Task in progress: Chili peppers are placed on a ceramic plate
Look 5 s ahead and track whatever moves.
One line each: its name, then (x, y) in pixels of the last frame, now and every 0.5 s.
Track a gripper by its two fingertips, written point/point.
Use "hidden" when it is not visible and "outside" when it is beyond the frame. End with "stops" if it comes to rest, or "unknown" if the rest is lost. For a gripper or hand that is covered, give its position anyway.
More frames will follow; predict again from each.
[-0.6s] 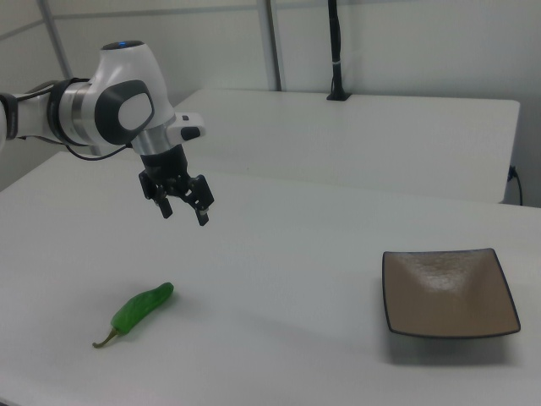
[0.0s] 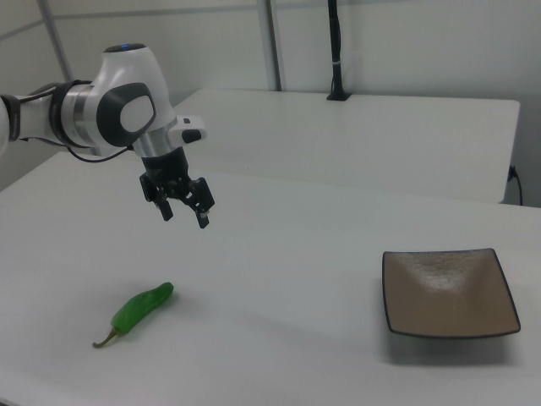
green chili pepper: (139, 310) (139, 310) (139, 310) (139, 310) (139, 310) (137, 310) (155, 290) (203, 270) (280, 250) (335, 251) (375, 266)
gripper: (205, 226)/(171, 219) (201, 226)/(168, 219) (179, 232)/(146, 225) (157, 277)/(124, 267) (159, 310)/(126, 299) (147, 315)/(132, 311) (154, 303)/(142, 300) (220, 266)/(207, 263) (291, 253)/(278, 248) (352, 244)/(340, 235) (402, 252)/(389, 237)

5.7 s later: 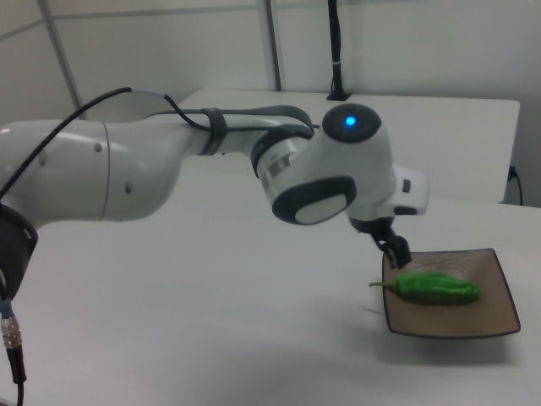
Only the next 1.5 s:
gripper: (397, 264)/(366, 232) (326, 250)/(289, 230) (254, 204)/(217, 193) (191, 199)/(155, 192)

